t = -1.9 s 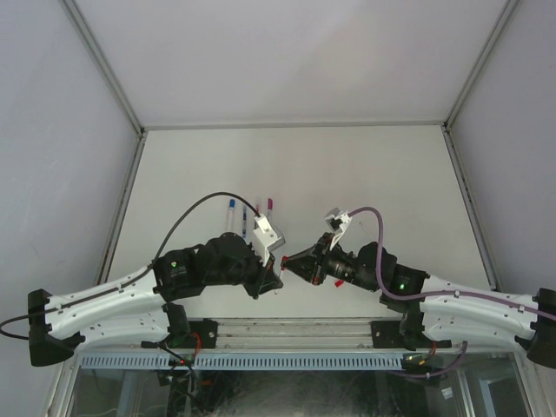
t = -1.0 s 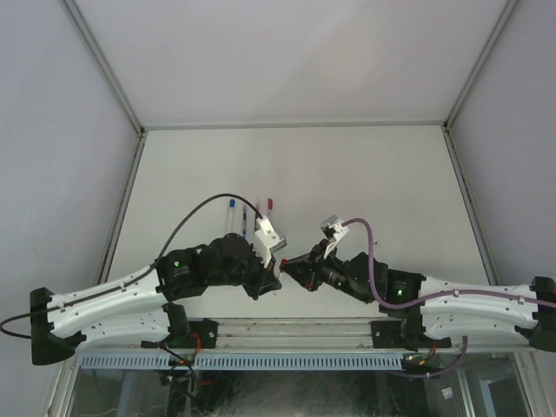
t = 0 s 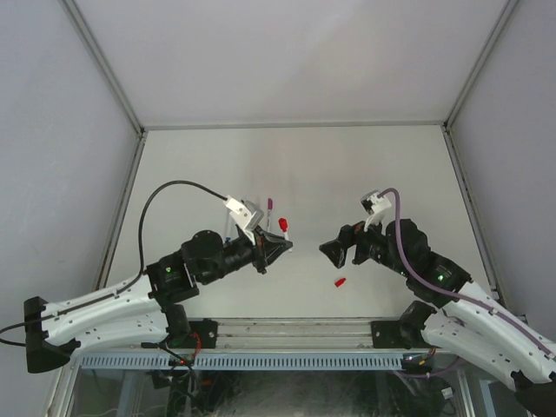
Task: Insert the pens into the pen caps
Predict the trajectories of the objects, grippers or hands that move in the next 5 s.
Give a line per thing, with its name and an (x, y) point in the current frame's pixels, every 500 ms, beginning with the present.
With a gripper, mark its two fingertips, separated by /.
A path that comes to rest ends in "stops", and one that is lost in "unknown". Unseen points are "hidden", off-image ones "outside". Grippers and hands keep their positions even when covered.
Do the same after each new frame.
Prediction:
thin white pen with red end: (287, 237) hidden hidden (281, 226) (281, 224) stops
small red pen cap: (283, 224) (292, 212) (298, 205) hidden hidden hidden hidden hidden (283, 207) stops
robot's left gripper: (290, 241)/(290, 241) (292, 234)/(292, 234) (290, 231)/(290, 231) (282, 231)/(282, 231) (282, 229)/(282, 229) (283, 226)/(284, 226) (282, 225)/(285, 225) (280, 224)/(286, 224) (273, 197)/(283, 197) (250, 207)/(259, 210) (238, 220)/(248, 224)
robot's right gripper: (321, 245)/(343, 235) (332, 235)/(358, 230) (330, 242)/(355, 238) (331, 246)/(356, 242) (330, 250)/(355, 247) (330, 251)/(354, 248) (329, 252)/(353, 248) (330, 250)/(354, 247) (342, 242)/(367, 244) (354, 234)/(375, 238) (362, 224)/(374, 225)

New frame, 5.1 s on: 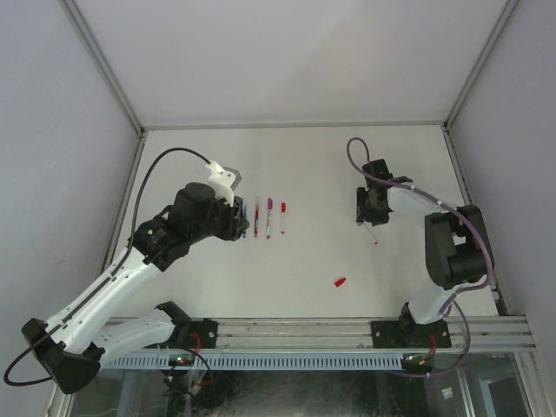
thin white pen with red end: (368, 232) (369, 232) (361, 232) (339, 229) (319, 226) (307, 221) (307, 221) (310, 224) (304, 226) stops
robot's left gripper: (238, 220)/(248, 224) (238, 220)/(248, 224) (242, 222)/(252, 225) (252, 219)/(265, 222) (267, 224)/(279, 226) (291, 233)/(301, 236) (295, 235)/(304, 239) (300, 234)/(308, 238) (306, 229)/(311, 231) (307, 229)/(312, 232) (309, 233)/(309, 233)
robot's right gripper: (362, 223)/(372, 224) (364, 227)/(369, 228) (367, 230)/(367, 230) (356, 217)/(356, 217) (320, 220)/(320, 220) (308, 213)/(308, 213) (310, 213)/(310, 213) (311, 216)/(311, 216) (303, 220)/(303, 220) stops

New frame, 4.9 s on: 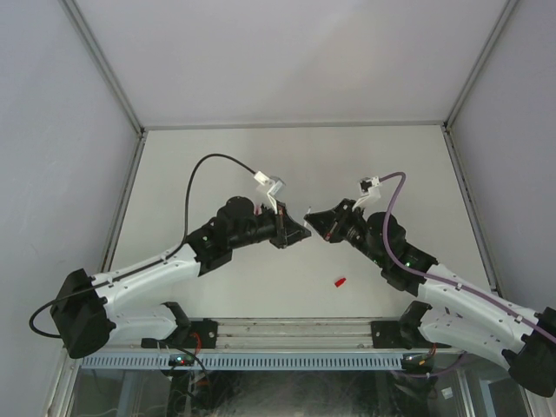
thin white pen with red end: (306, 224) (296, 228) (264, 215) (253, 216) (242, 217) (234, 217) (231, 217) stops
robot's left gripper: (310, 233)/(310, 233) (299, 236)/(299, 236) (267, 222)/(267, 222) (252, 227)/(252, 227) (242, 224)/(242, 224) (236, 224)/(236, 224) (234, 224)/(234, 224) stops
robot's right gripper: (306, 217)/(306, 217) (310, 216)/(323, 216) (337, 226)/(362, 231) (360, 239)/(386, 250) (333, 250)/(358, 248) (325, 256)/(342, 232) (336, 291)/(335, 260) (342, 301)/(333, 276) (343, 294)/(337, 277) (341, 291)/(336, 277) (338, 285)/(335, 277)

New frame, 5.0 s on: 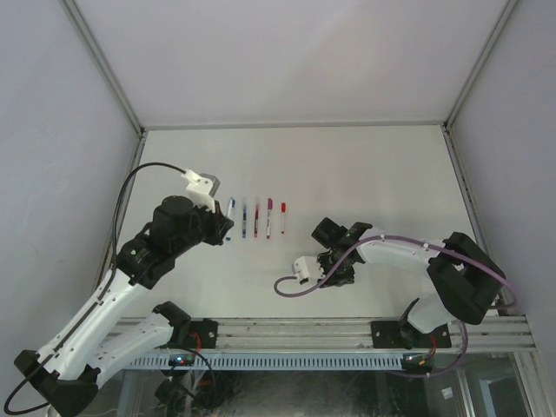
thin white pen with red end: (228, 215) (228, 215) (227, 214) (225, 212) (224, 210) (242, 212) (266, 220) (278, 225) (279, 226) (282, 226) (284, 225)
small red pen cap: hidden hidden hidden (331, 238) (334, 236) (339, 226) (339, 221) (330, 218) (321, 211) (316, 207) (311, 209)
robot's left gripper: (231, 222)/(231, 222) (231, 222)/(231, 222) (230, 221)/(230, 221) (229, 221)/(229, 221) (226, 216)/(226, 216) (244, 220)/(244, 220) (272, 228)/(272, 228) (281, 231)/(281, 231) (282, 232)/(282, 232) (285, 232)/(285, 232) (288, 230)/(288, 230)
robot's right gripper: (338, 285)/(335, 277) (338, 281)/(337, 280) (320, 269)/(320, 267) (316, 246)/(317, 246) (332, 230)/(333, 230) (338, 222)/(339, 221) (341, 218)/(342, 218) (330, 216)/(331, 216) (320, 210)/(321, 209) (315, 205)/(315, 205) (311, 206)/(311, 206)

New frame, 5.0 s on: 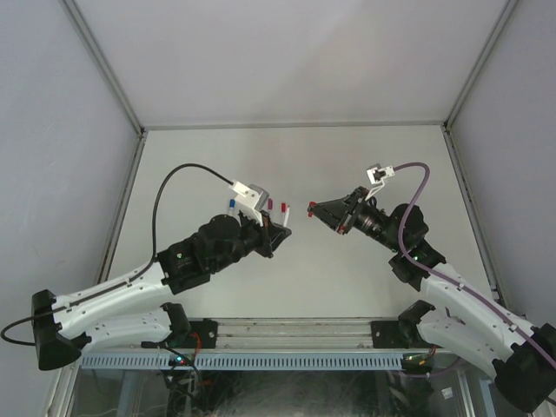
thin white pen with red end: (284, 225) (292, 233) (295, 235) (296, 236) (296, 236) (296, 236) (294, 235) (293, 236) (293, 238) (291, 243) (290, 249)
small red pen cap: (311, 209) (310, 206) (309, 206) (307, 208) (304, 212) (302, 214) (299, 214) (299, 215) (298, 217) (297, 223) (297, 229)
robot's left gripper: (289, 231)/(289, 231) (296, 239)/(296, 239) (300, 242)/(300, 242) (300, 243)/(300, 243) (300, 243)/(300, 243) (300, 243)/(300, 243) (297, 241)/(297, 241) (297, 241)/(297, 241) (297, 242)/(297, 242) (295, 247)/(295, 247) (293, 253)/(293, 253)
robot's right gripper: (310, 207)/(311, 207) (309, 204)/(310, 204) (308, 203)/(309, 203) (306, 205)/(306, 205) (304, 210)/(304, 209) (301, 213)/(301, 213) (297, 213)/(298, 213) (297, 215)/(297, 214) (296, 217)/(296, 216) (295, 224)/(296, 223) (293, 232)/(294, 231)

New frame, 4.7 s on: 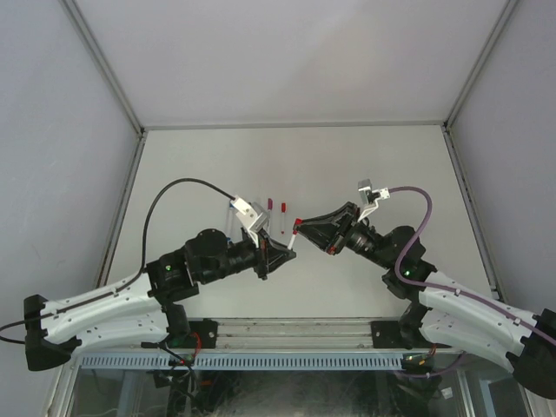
thin white pen with red end: (290, 247) (290, 250) (288, 241) (287, 228) (288, 229) (288, 230) (287, 231) (283, 239) (278, 250) (276, 259) (279, 262)
small red pen cap: (296, 227) (297, 231) (294, 221) (290, 208) (291, 208) (291, 209) (290, 210) (286, 218) (282, 230) (281, 239) (287, 242)
robot's left gripper: (294, 250)/(294, 250) (291, 256)/(291, 256) (293, 237)/(293, 237) (292, 234)/(293, 234) (293, 234)/(293, 234) (293, 235)/(293, 235) (294, 236)/(294, 236) (287, 241)/(287, 241) (282, 253)/(282, 253) (278, 262)/(278, 262) (280, 267)/(280, 267)
robot's right gripper: (294, 228)/(295, 227) (293, 235)/(294, 234) (294, 257)/(296, 251) (312, 239)/(323, 225) (308, 204)/(320, 190) (286, 209)/(292, 201) (287, 208)/(287, 208) (280, 216)/(280, 216) (275, 232)/(275, 232) (275, 244)/(275, 244) (278, 249)/(278, 249)

